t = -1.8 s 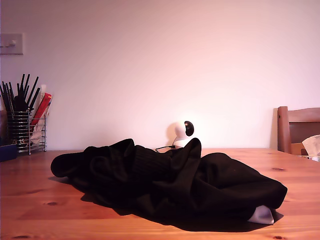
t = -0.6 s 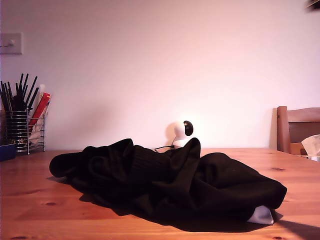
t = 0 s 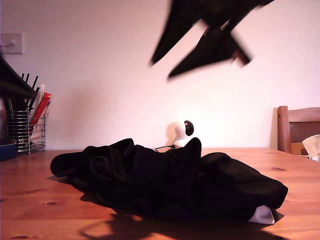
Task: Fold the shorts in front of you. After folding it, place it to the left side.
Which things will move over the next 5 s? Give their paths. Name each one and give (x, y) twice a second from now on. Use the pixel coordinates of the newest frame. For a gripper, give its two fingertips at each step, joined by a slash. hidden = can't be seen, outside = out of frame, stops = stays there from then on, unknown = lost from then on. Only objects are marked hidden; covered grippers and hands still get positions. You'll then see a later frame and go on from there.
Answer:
black shorts with white trim: (171, 181) (171, 181) (171, 181) (171, 181) (171, 181) (171, 181) (171, 181) (175, 181) (180, 182) (176, 181) (172, 179)
left gripper: (34, 97)/(36, 92) (65, 104)/(67, 101) (63, 138)/(66, 129) (61, 161)/(66, 147) (55, 164)/(64, 147) (46, 177)/(61, 156) (49, 178)/(65, 155) (62, 177)/(72, 163) (76, 176)/(80, 172) (67, 170)/(70, 167) (57, 165)/(60, 161)
right gripper: (151, 64)/(168, 79) (126, 74)/(150, 91) (129, 76)/(151, 91) (130, 77)/(152, 91) (130, 75)/(151, 89) (130, 75)/(151, 89) (134, 76)/(154, 89) (136, 77)/(157, 90) (139, 79)/(160, 91) (137, 85)/(160, 97) (134, 91)/(161, 104)

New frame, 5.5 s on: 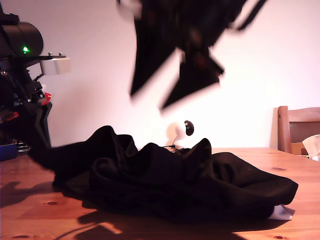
black shorts with white trim: (168, 178) (155, 180) (148, 179) (147, 179) (147, 179) (150, 178) (154, 174) (154, 165) (152, 125) (143, 99) (132, 77)
left gripper: (47, 159)/(50, 155) (32, 153)/(37, 151) (26, 142)/(31, 140) (26, 140)/(31, 138) (27, 139)/(33, 137) (32, 137)/(37, 135) (42, 129)/(46, 127) (47, 110)/(51, 109) (73, 49)/(76, 47) outside outside
right gripper: (131, 97)/(162, 110) (139, 150)/(166, 151) (154, 134)/(177, 131) (163, 142)/(184, 135) (178, 174)/(194, 162) (208, 167)/(218, 161) (223, 149)/(228, 146) (219, 110)/(224, 107) (217, 68)/(221, 65) outside outside

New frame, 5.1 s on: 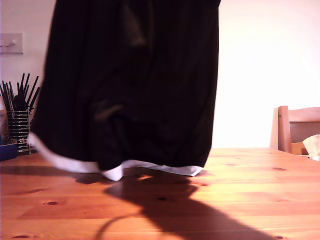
black shorts with white trim: (130, 73) (134, 73) (138, 74) (141, 75) (150, 70) (147, 67) (144, 101) (142, 129) (140, 130) (139, 131) (140, 136)
left gripper: outside outside outside outside outside outside outside (64, 84)/(68, 82) (62, 84)/(66, 82) (60, 84)/(64, 82) (56, 93)/(59, 90)
right gripper: outside outside outside outside outside outside outside (210, 72)/(215, 71) (206, 76)/(210, 75) (202, 80)/(206, 79) (209, 92)/(213, 90)

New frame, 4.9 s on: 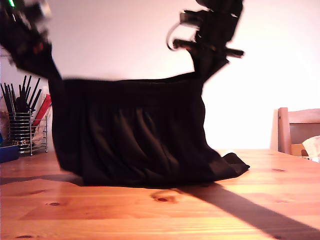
black shorts with white trim: (138, 132) (149, 154) (161, 175) (161, 188) (162, 193) (164, 196) stops
left gripper: (58, 85)/(62, 82) (44, 125)/(48, 122) (30, 165)/(34, 162) (12, 188)/(18, 186) (4, 196)/(10, 194) outside outside outside (52, 185)/(72, 178) (51, 187)/(70, 179) (50, 189)/(69, 181)
right gripper: (198, 83)/(202, 82) (250, 124)/(255, 122) (302, 165)/(307, 163) (309, 185)/(314, 182) (313, 188)/(319, 187) (311, 175)/(317, 177) (291, 165)/(298, 167) (260, 158)/(265, 157) (230, 151)/(233, 148) (180, 189)/(185, 184) (131, 226)/(138, 221)

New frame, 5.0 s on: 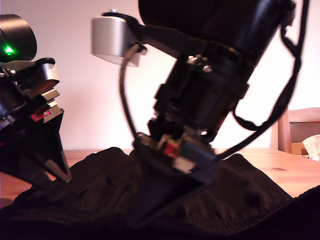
black shorts with white trim: (165, 197) (165, 197) (164, 196) (172, 196) (183, 195) (191, 193) (200, 190) (208, 188) (214, 187) stops
left gripper: (50, 189)/(69, 181) (48, 191)/(67, 182) (46, 190)/(65, 182) (45, 187)/(65, 180) (59, 176)/(76, 170) (81, 160)/(95, 153) (103, 144)/(114, 136) (125, 128)/(133, 120) (149, 146)/(163, 128) (158, 174)/(189, 158) (160, 198)/(186, 188)
right gripper: (131, 226)/(138, 221) (132, 236)/(138, 234) (127, 192)/(132, 191) (166, 162)/(171, 161) (204, 157)/(209, 156) (220, 148)/(224, 147) (236, 138)/(240, 137) (251, 128)/(256, 128) (257, 122)/(261, 122) (251, 129)/(255, 129) (250, 131)/(254, 131)

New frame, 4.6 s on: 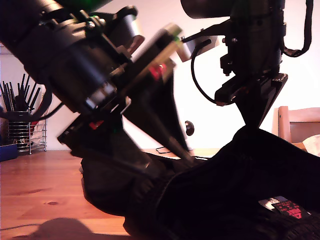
black shorts with white trim: (214, 189) (214, 189) (214, 189) (212, 189) (207, 190) (206, 191) (203, 193) (202, 194) (200, 194) (187, 196) (175, 197)
left gripper: (159, 177)/(194, 164) (161, 203)/(184, 194) (145, 226)/(165, 223) (123, 239)/(135, 238) (103, 223)/(109, 222) (102, 189)/(107, 187) (110, 162)/(115, 159) (131, 179)/(142, 177) (136, 210)/(143, 207) (109, 214)/(115, 210) (82, 212)/(89, 209)
right gripper: (250, 131)/(254, 130) (250, 131)/(254, 131) (252, 133)/(257, 133) (253, 135)/(258, 135) (255, 137)/(260, 137) (261, 140)/(266, 139) (272, 151)/(277, 147) (258, 145)/(274, 150) (220, 99)/(238, 108) (228, 120)/(249, 125) (242, 146)/(265, 148)

